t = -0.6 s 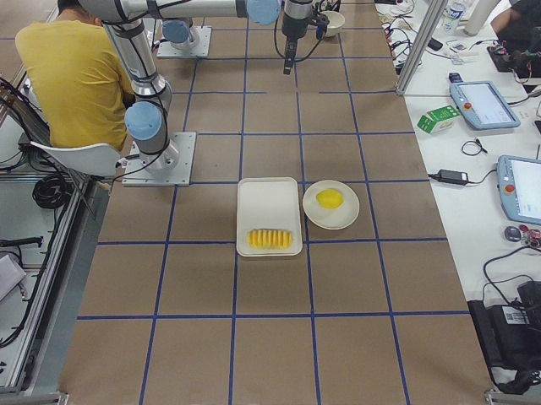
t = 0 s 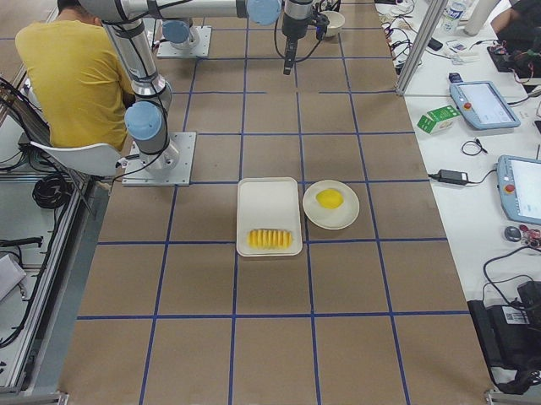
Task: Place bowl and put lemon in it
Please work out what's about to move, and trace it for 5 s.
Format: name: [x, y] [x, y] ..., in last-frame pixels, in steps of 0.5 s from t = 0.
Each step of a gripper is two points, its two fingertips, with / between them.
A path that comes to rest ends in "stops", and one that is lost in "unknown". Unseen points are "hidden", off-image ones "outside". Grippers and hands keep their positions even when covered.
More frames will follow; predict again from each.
yellow lemon: [330, 199] [330, 199] [330, 199] [330, 199] [330, 199] [330, 199] [329, 187] [329, 170] [328, 154] [327, 141] [325, 127]
right gripper: [287, 74]/[287, 69] [297, 103]/[298, 97] [308, 132]/[309, 125] [317, 160]/[318, 152] [324, 188]/[325, 178] [329, 208]/[330, 198] [330, 197]/[330, 186] [331, 179]/[331, 169] [331, 162]/[331, 153] [328, 149]/[329, 140] [325, 136]/[326, 127]
left gripper: outside outside outside outside outside [327, 23]/[328, 18] [328, 22]/[329, 18] [329, 20]/[330, 17] [328, 23]/[328, 20] [317, 38]/[317, 36] [306, 54]/[306, 51]

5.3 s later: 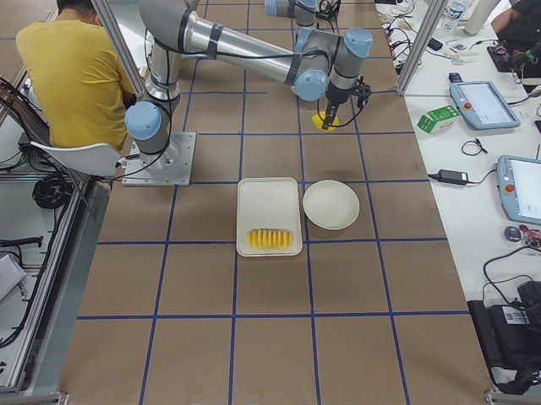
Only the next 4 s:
yellow lemon: [325, 121] [320, 98] [315, 82] [311, 81] [308, 81] stops
right gripper: [325, 129]/[326, 121] [320, 104]/[321, 96] [315, 88]/[316, 80] [311, 88]/[311, 80] [306, 88]/[307, 80] [303, 88]/[304, 80] [302, 88]/[303, 80] [296, 83]/[297, 77] [289, 79]/[290, 73]

